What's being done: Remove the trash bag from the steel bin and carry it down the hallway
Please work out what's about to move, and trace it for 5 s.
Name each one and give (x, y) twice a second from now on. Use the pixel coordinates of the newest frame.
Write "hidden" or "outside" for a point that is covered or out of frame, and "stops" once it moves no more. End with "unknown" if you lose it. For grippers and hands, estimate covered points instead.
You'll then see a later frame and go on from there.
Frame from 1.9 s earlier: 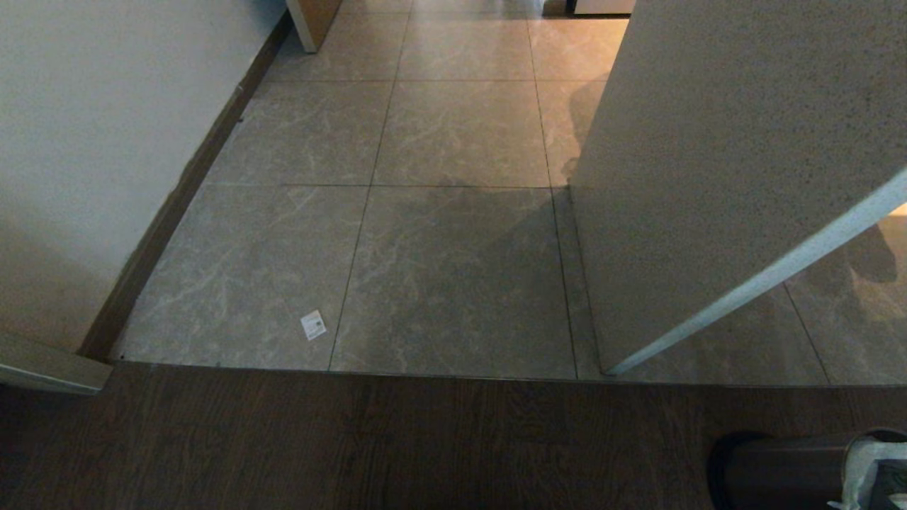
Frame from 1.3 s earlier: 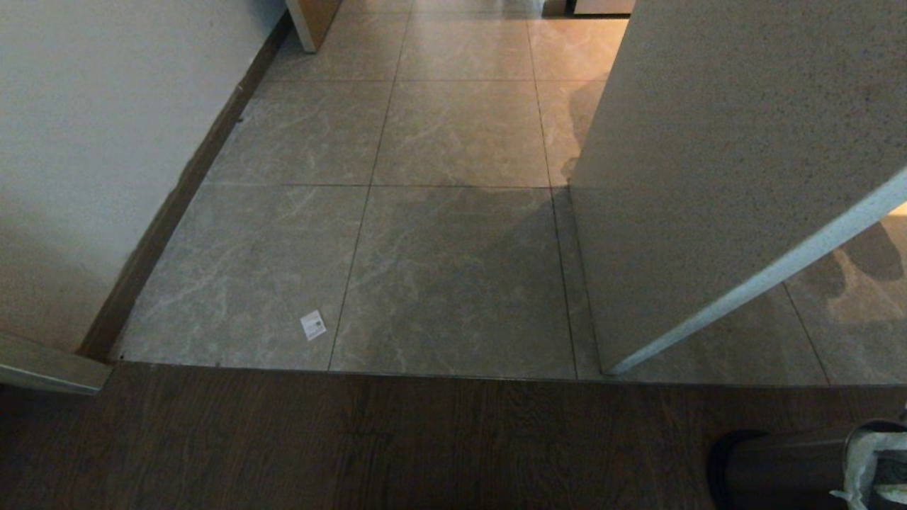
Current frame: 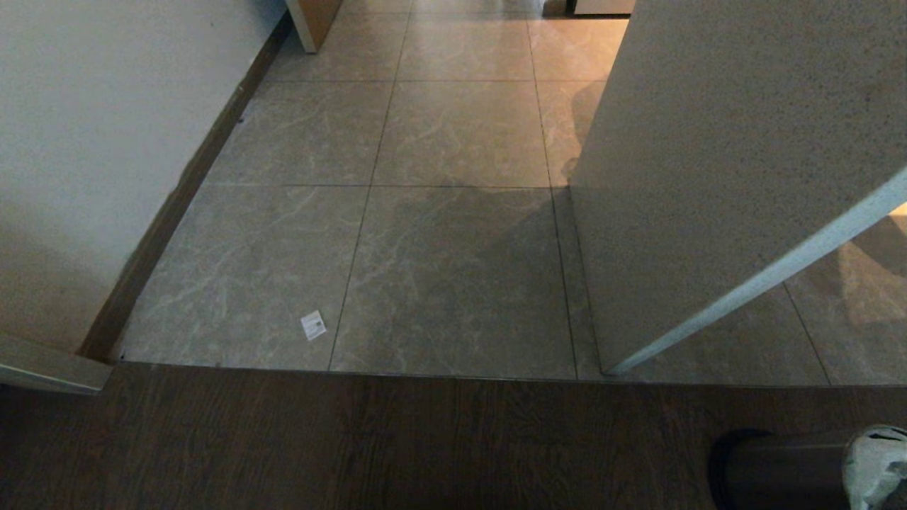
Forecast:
white plastic trash bag with green print: (879, 472) (879, 467) (842, 430) (800, 442) (729, 479) (791, 484) (788, 475) stops

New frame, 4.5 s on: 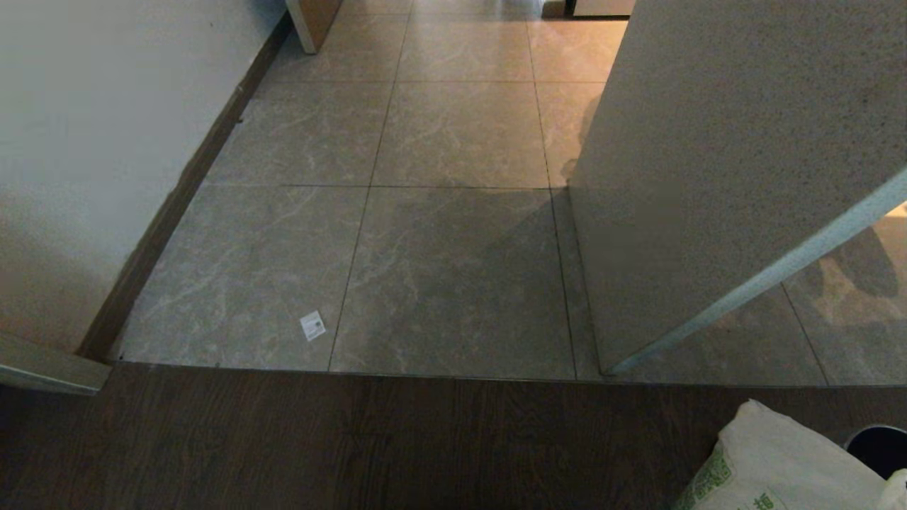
white plastic trash bag with green print: (787, 469) (783, 470) (782, 471) (786, 473) (790, 476) (795, 478) (796, 479) (802, 482) stops

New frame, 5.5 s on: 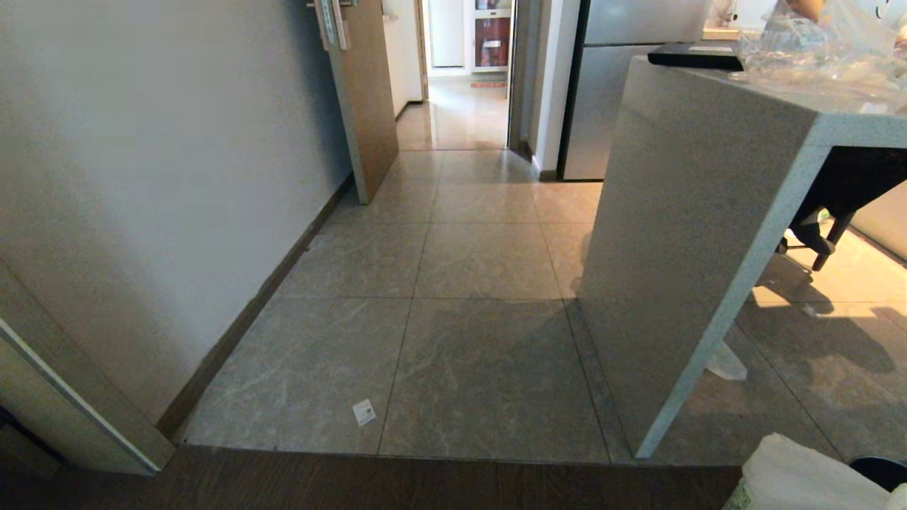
white plastic trash bag with green print: (802, 484) (805, 483) (810, 486) (815, 489) (834, 496) (813, 489) stops

